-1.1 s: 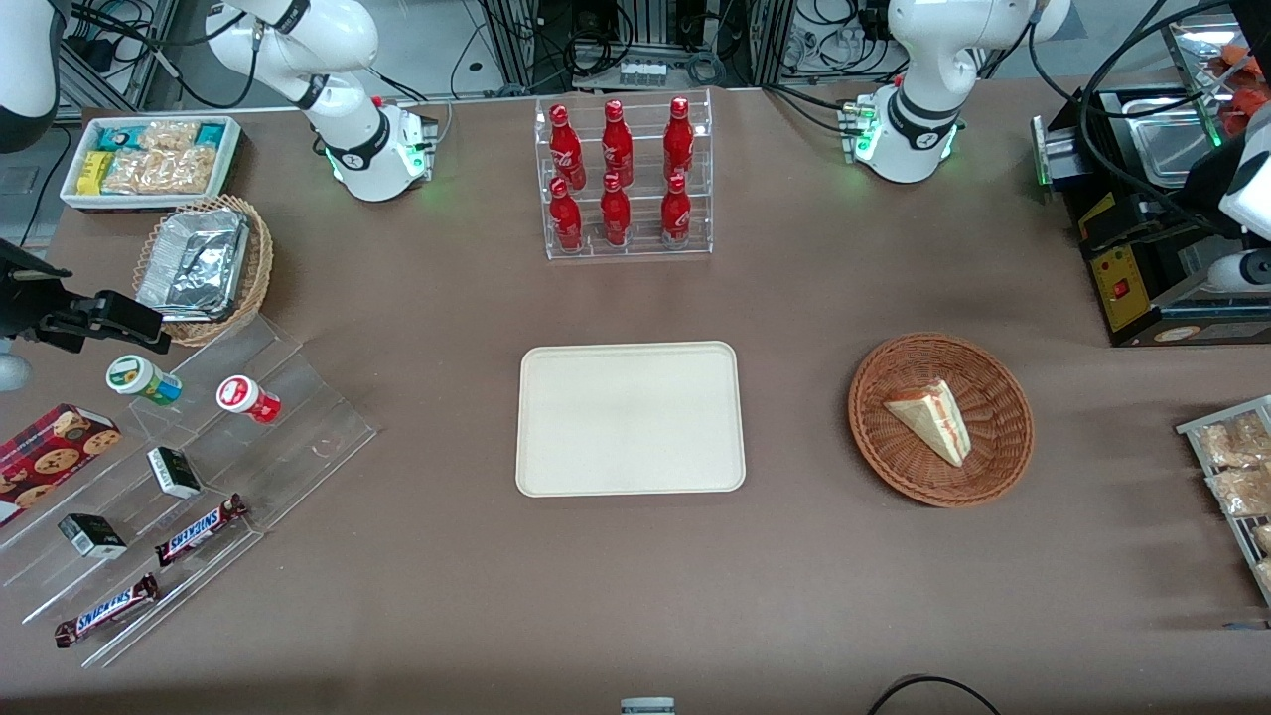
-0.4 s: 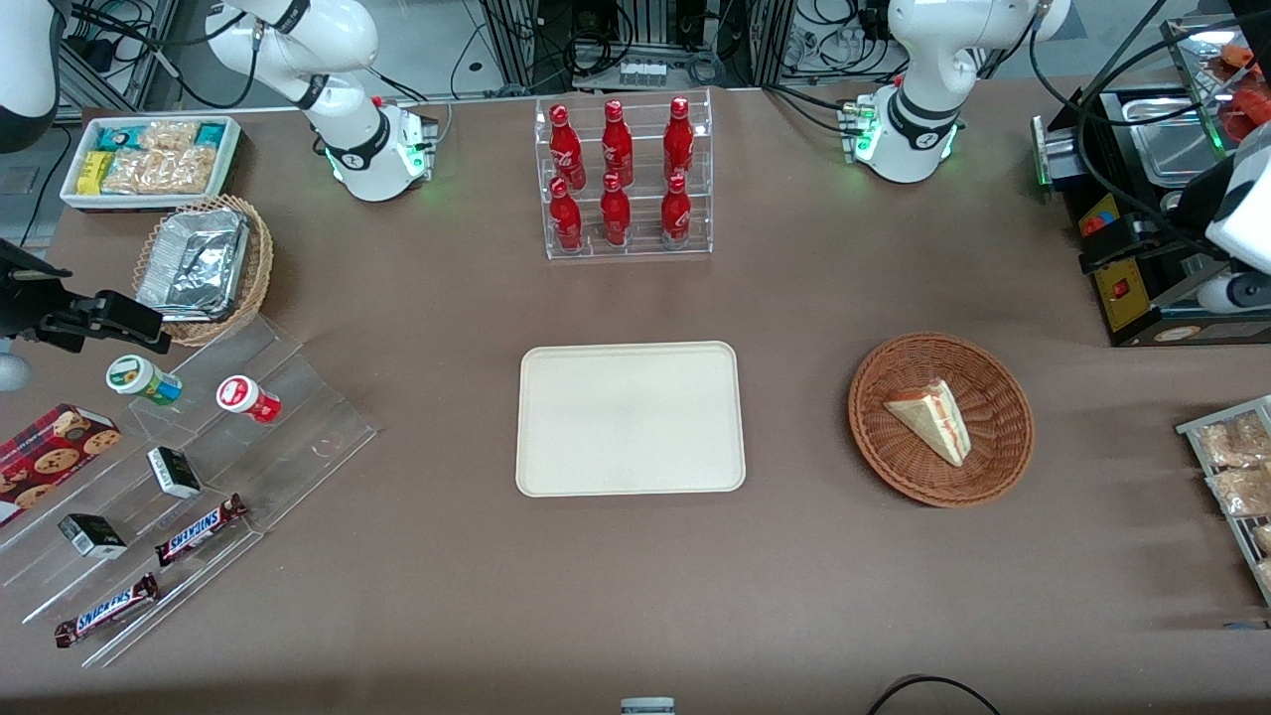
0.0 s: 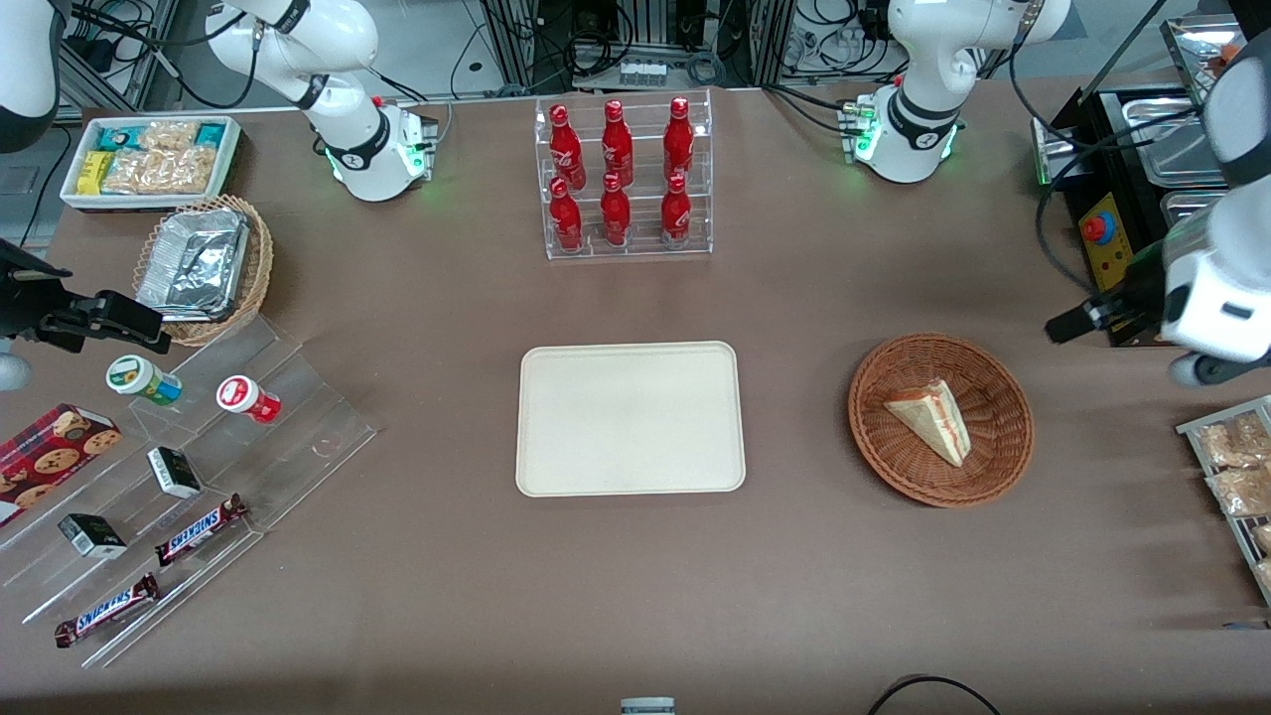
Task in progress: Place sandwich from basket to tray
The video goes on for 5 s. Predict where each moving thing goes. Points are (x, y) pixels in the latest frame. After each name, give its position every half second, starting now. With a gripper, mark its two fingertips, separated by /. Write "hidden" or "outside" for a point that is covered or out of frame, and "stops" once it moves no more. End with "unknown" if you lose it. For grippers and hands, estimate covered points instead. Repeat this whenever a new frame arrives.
triangular sandwich: (933, 419) (933, 419) (933, 419) (933, 419) (933, 419) (933, 419) (931, 425) (933, 405) (929, 376) (834, 384) (740, 392)
gripper: (1053, 334)/(1121, 303) (1003, 375)/(1052, 332) (967, 399)/(1004, 354) (944, 410)/(977, 369) (925, 420)/(957, 381) (917, 433)/(948, 394) (922, 429)/(937, 409) (938, 414)/(944, 405) (924, 360)/(931, 354) (830, 332)/(839, 328) (724, 343)/(733, 340)

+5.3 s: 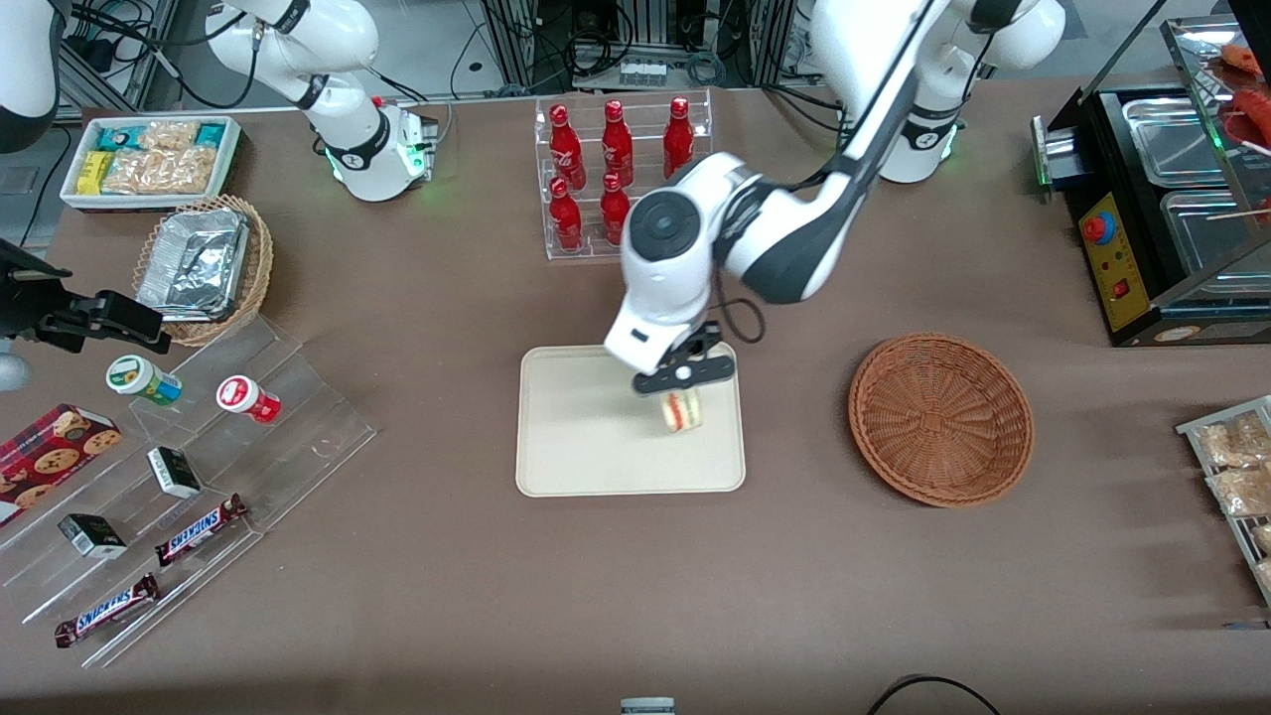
triangular sandwich: (679, 397) (631, 414) stops
gripper: (671, 365)/(680, 363) (616, 387)/(624, 386) (611, 398)/(619, 397) (621, 400)/(629, 400) (612, 398)/(640, 398) (599, 393)/(655, 390) (648, 376)/(708, 361) (756, 373)/(819, 344) (882, 379)/(949, 345) (993, 359)/(1065, 331) (1079, 282)/(1160, 275)

